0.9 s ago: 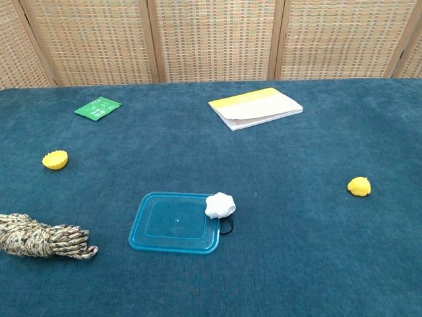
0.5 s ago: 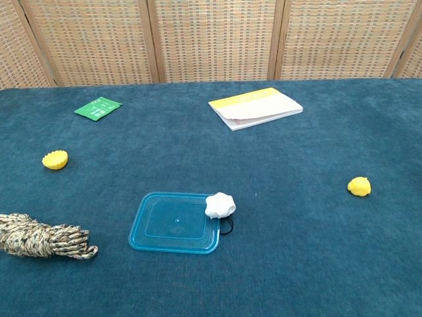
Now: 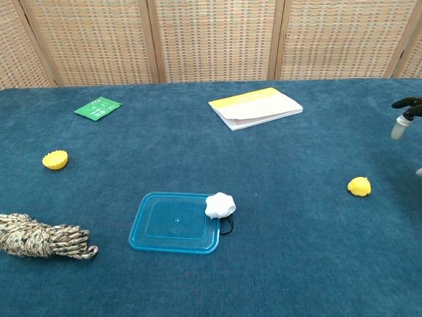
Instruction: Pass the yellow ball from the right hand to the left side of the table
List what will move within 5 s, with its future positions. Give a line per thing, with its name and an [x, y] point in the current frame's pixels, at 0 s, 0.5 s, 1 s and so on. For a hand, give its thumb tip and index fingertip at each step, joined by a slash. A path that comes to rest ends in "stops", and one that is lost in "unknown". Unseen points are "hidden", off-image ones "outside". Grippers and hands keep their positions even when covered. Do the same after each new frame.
yellow chick-shaped ball: [359, 187] [359, 187] [359, 187] [359, 186] [326, 152] [247, 133] [215, 165] [224, 174] stops
right robot hand: [417, 173]/[395, 138] [386, 188]/[371, 160] [372, 193]/[359, 170] [363, 194]/[357, 179] [331, 160]/[325, 145] [252, 140]/[245, 125] [220, 173]/[214, 157] [233, 178]/[220, 152] [254, 141]/[225, 95] [410, 110]/[387, 31] outside

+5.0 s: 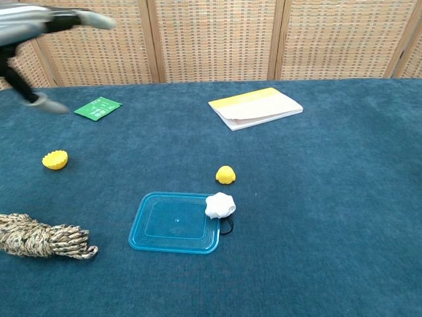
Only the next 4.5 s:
yellow chick-shaped ball: [226, 175] [226, 175] [226, 175] [226, 175] [223, 171] [120, 137] [54, 136] [45, 149] [53, 156] [55, 157]
left robot hand: [67, 110]/[113, 24] [183, 137]/[212, 112] [214, 167]/[233, 154] [217, 182]/[233, 171] [217, 176]/[229, 168] [113, 143]/[126, 132] [48, 142]/[60, 131] [39, 155]/[50, 144] [43, 158]/[61, 130] [38, 157]/[67, 102]

